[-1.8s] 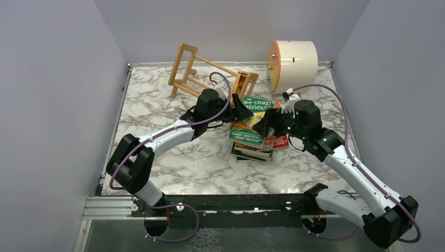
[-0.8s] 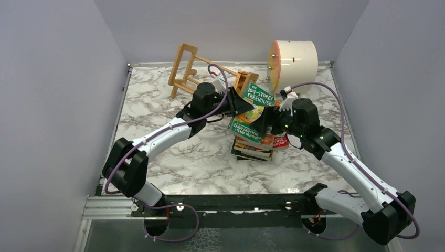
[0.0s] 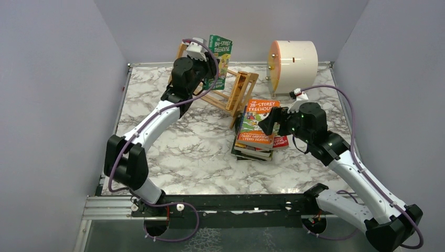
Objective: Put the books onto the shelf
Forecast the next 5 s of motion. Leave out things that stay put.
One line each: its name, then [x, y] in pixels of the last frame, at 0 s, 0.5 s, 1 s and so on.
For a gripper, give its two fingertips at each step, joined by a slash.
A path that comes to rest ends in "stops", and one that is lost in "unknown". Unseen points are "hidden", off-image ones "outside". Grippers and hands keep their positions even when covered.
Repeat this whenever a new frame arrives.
green book: [217, 63] [218, 72] [224, 74] [230, 80] [233, 84] [235, 86] stops
robot's left gripper: [213, 58]/[217, 58] [215, 68]/[219, 69] [220, 70]/[223, 72] [229, 77]/[232, 79] [231, 80]/[234, 81] [234, 81]/[237, 83] [232, 79]/[240, 83] [237, 76]/[244, 80] [234, 80]/[241, 83] [219, 68]/[228, 70] [243, 99]/[250, 101]

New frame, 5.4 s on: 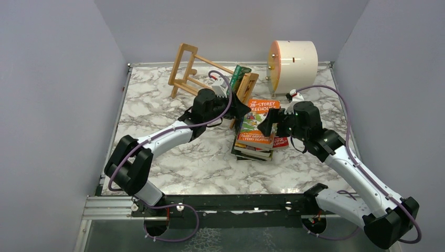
orange book: [259, 124] [258, 124] [258, 124] [257, 123] [256, 122] [254, 120] [252, 118] [252, 117] [253, 117] [248, 86] [207, 57]
robot's left gripper: [242, 108]/[250, 109] [243, 114]/[251, 115] [244, 117]/[253, 118] [246, 118]/[254, 119] [247, 118]/[255, 118] [247, 118]/[254, 118] [248, 119]/[254, 118] [250, 119]/[253, 119] [252, 120]/[254, 120] [245, 89]/[248, 90] [205, 59]/[209, 60]
robot's right gripper: [259, 126]/[277, 125] [258, 127]/[276, 125] [258, 127]/[275, 126] [257, 127]/[274, 125] [255, 127]/[272, 125] [252, 127]/[269, 125] [250, 127]/[266, 124] [249, 127]/[264, 123] [250, 129]/[266, 125] [256, 126]/[273, 122] [257, 127]/[274, 124]

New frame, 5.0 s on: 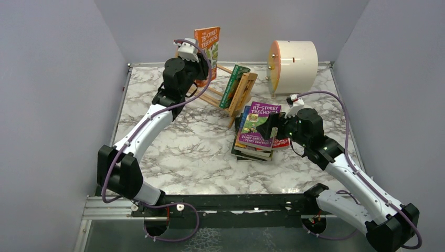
orange book: [207, 57] [209, 66] [214, 72] [218, 78] [221, 79] [224, 80] [225, 82] [226, 83] [227, 84] [225, 83] [224, 82]
robot's left gripper: [205, 59]/[209, 60] [204, 66]/[208, 68] [211, 74]/[215, 75] [214, 80]/[218, 81] [219, 81]/[222, 82] [223, 81]/[226, 82] [224, 80]/[230, 82] [224, 76]/[230, 79] [226, 76]/[232, 79] [218, 71]/[225, 73] [215, 67]/[222, 69]

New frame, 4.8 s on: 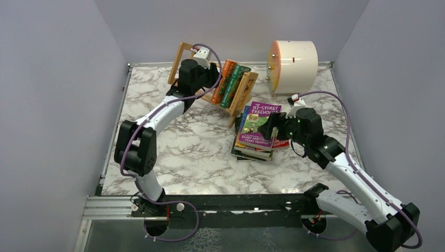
purple book: [259, 126] [259, 126] [259, 126] [259, 126] [259, 126] [259, 126] [259, 126] [258, 124] [258, 122] [258, 121] [239, 97]
robot's left gripper: [214, 73]/[221, 75] [236, 81]/[243, 84] [241, 111]/[247, 113] [243, 120]/[251, 122] [245, 123]/[254, 124] [247, 126]/[255, 126] [248, 128]/[256, 127] [249, 128]/[256, 127] [250, 127]/[256, 126] [254, 126]/[256, 126] [260, 102]/[263, 103]

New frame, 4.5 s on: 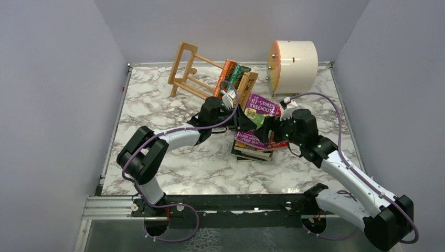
purple book: [258, 121] [239, 97] [219, 73] [204, 55] [210, 65] [214, 72] [216, 75] [217, 77] [218, 79] [220, 80] [221, 81]
robot's left gripper: [254, 126]/[256, 126] [260, 101]/[263, 102] [209, 50]/[214, 51] [198, 60]/[203, 61] [206, 71]/[210, 72] [210, 75]/[214, 76] [212, 80]/[216, 81] [216, 81]/[219, 83] [217, 82]/[221, 84] stops

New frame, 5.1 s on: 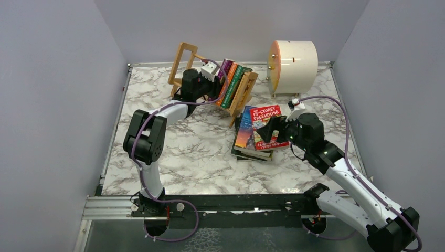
robot's left gripper: [219, 83]/[223, 85] [212, 81]/[217, 83] [208, 79]/[213, 80] [214, 78]/[219, 81] [219, 79]/[224, 82] [212, 78]/[217, 80] [211, 79]/[214, 80] [212, 80]/[215, 81] [217, 82]/[220, 83] [221, 83]/[223, 84] [219, 83]/[225, 85]

